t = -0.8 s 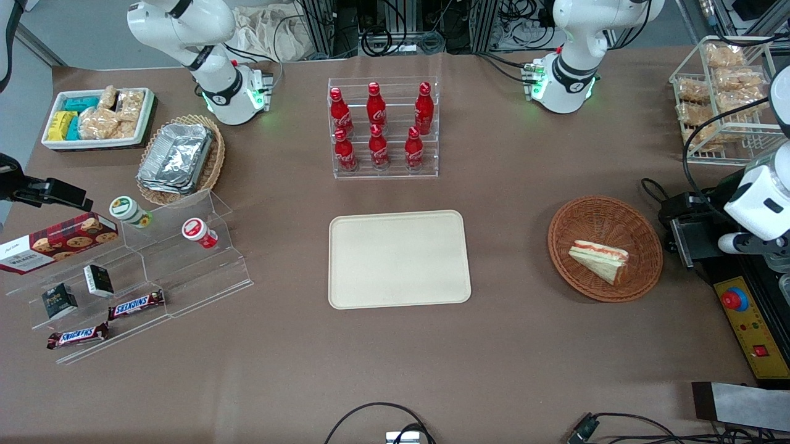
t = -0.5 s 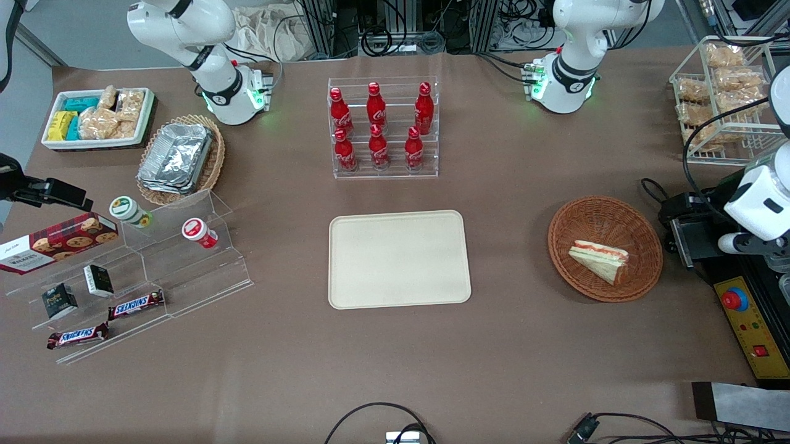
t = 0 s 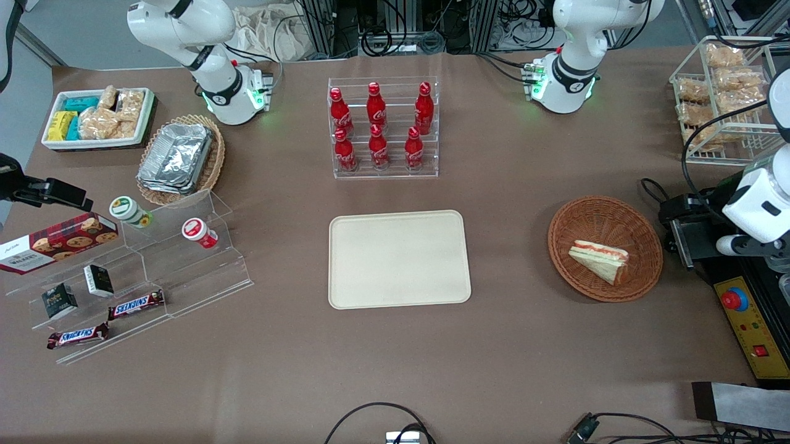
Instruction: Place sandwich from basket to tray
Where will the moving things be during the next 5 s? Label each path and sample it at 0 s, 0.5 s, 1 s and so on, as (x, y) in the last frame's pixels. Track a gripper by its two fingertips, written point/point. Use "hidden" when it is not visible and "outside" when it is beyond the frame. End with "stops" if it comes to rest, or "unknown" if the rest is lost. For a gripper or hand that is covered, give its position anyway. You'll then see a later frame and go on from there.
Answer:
wrapped triangular sandwich: (600, 260) (600, 260) (600, 260) (600, 260) (600, 260) (600, 260) (600, 260) (600, 260) (612, 257) (638, 235) (625, 215)
gripper: (663, 218)/(711, 219) (656, 225)/(701, 217) (642, 239)/(680, 223) (620, 252)/(652, 236) (616, 263)/(646, 247) (612, 268)/(640, 251) (603, 273)/(629, 257) (606, 269)/(618, 262) (618, 267)/(626, 263) (648, 247)/(656, 244) (623, 223)/(633, 221)

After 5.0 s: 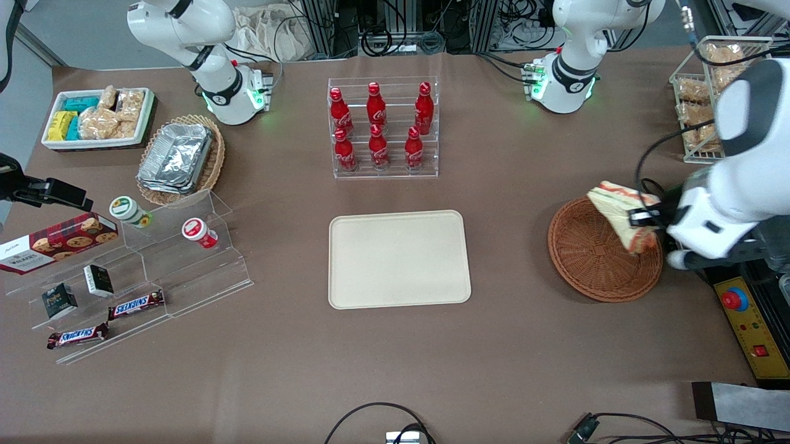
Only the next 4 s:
wrapped triangular sandwich: (625, 215) hidden hidden hidden hidden (446, 265) stops
gripper: (630, 223)/(640, 221) (516, 239)/(526, 239) (457, 258)/(465, 259) (444, 264)/(451, 266) (436, 269)/(453, 272) (444, 251)/(481, 255) (488, 229)/(529, 226) (529, 215)/(572, 208) (604, 201)/(650, 196)

